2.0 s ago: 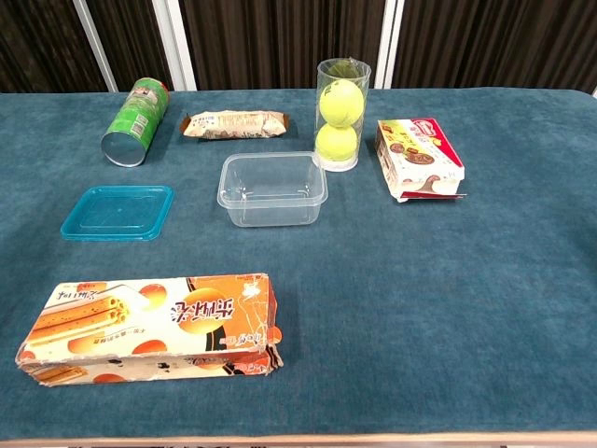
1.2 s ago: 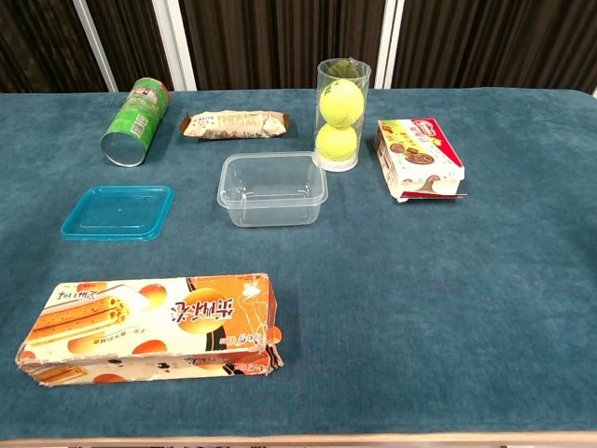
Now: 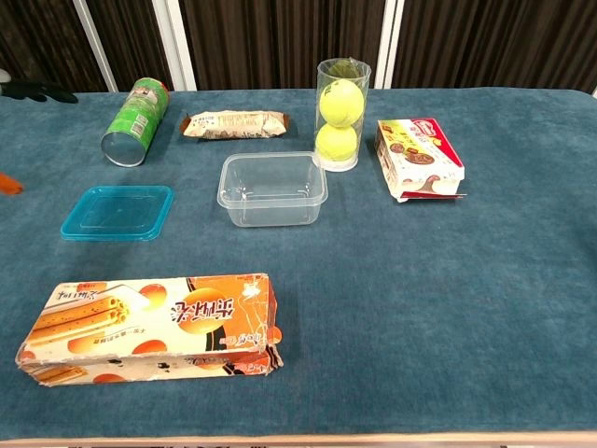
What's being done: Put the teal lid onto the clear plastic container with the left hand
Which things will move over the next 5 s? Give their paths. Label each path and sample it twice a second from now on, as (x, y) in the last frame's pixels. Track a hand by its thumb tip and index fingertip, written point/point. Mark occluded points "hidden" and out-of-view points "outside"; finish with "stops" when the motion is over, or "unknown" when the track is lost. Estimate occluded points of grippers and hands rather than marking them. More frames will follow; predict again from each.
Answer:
teal plastic lid: (118, 213) (118, 213) (118, 213) (118, 213) (118, 213) (118, 213) (118, 213) (118, 213) (116, 209) (110, 201) (119, 176)
left robot hand: (21, 189)/(76, 101) (67, 207)/(117, 129) (82, 233)/(132, 160) (93, 241)/(144, 166) (102, 244)/(151, 170) (99, 246)/(150, 173) (101, 246)/(151, 173) (104, 246)/(152, 173) (102, 243)/(150, 169) (95, 236)/(144, 161) (104, 210)/(151, 133)

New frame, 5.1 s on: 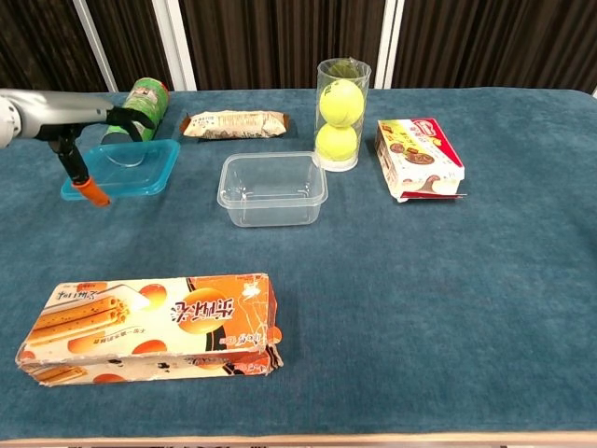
teal plastic lid: (121, 170) (167, 118) (219, 124) (252, 149) (262, 165) (268, 168) (267, 170) (267, 172) stops
left robot hand: (106, 203)/(153, 127) (153, 150)/(194, 73) (213, 159)/(244, 85) (244, 183)/(274, 110) (256, 199)/(283, 128) (262, 203)/(288, 131) (261, 205)/(286, 134) (261, 206)/(286, 136) (264, 209)/(288, 139) stops

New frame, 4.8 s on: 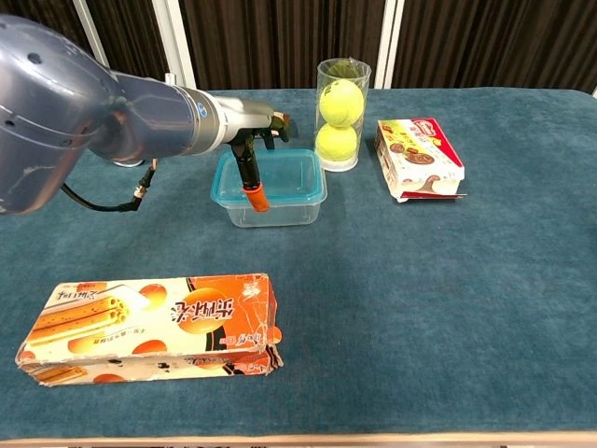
left robot hand: (262, 210)/(286, 140) (260, 212)/(283, 141) (257, 211)/(279, 141) (269, 211)/(293, 139) (272, 211)/(294, 141) (270, 211)/(289, 141) (269, 213)/(290, 143) (266, 212)/(291, 144) (263, 205)/(293, 136) (256, 187)/(292, 113) (267, 146)/(287, 116)

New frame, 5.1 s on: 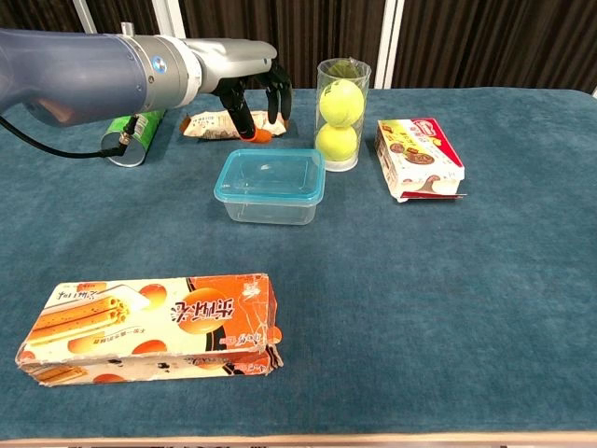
left robot hand: (270, 137)/(285, 119) (283, 137)/(283, 129) (287, 136)/(287, 130) (294, 149)/(293, 143) (300, 161)/(299, 154) (309, 165)/(307, 160) (310, 162)/(308, 157) (310, 160)/(308, 154) (312, 157)/(310, 151) (312, 158)/(310, 153) (314, 163)/(312, 157)

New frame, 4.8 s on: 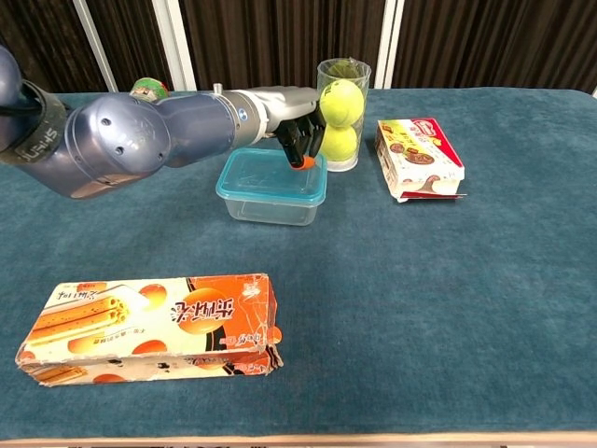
left robot hand: (313, 162)/(312, 157) (314, 164)/(312, 158) (314, 166)/(312, 160) (313, 167)/(311, 161) (314, 162)/(312, 157) (317, 152)/(315, 146) (303, 180)/(302, 174) (307, 195)/(306, 189) (308, 196)/(307, 191) (309, 198)/(308, 192) (312, 201)/(311, 195)

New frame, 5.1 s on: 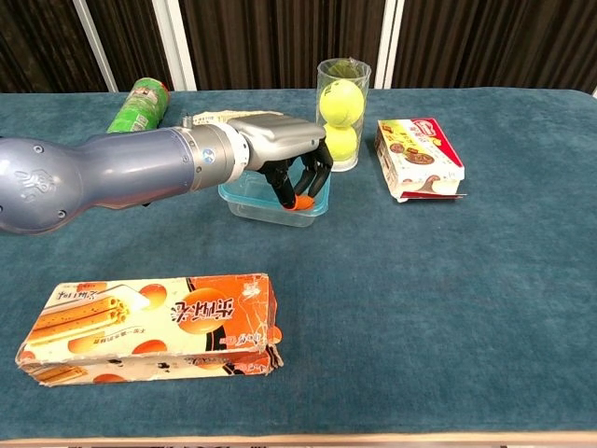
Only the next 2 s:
left robot hand: (312, 202)/(312, 196) (309, 204)/(307, 198) (307, 205)/(306, 199) (306, 193)/(305, 187) (275, 149)/(272, 140)

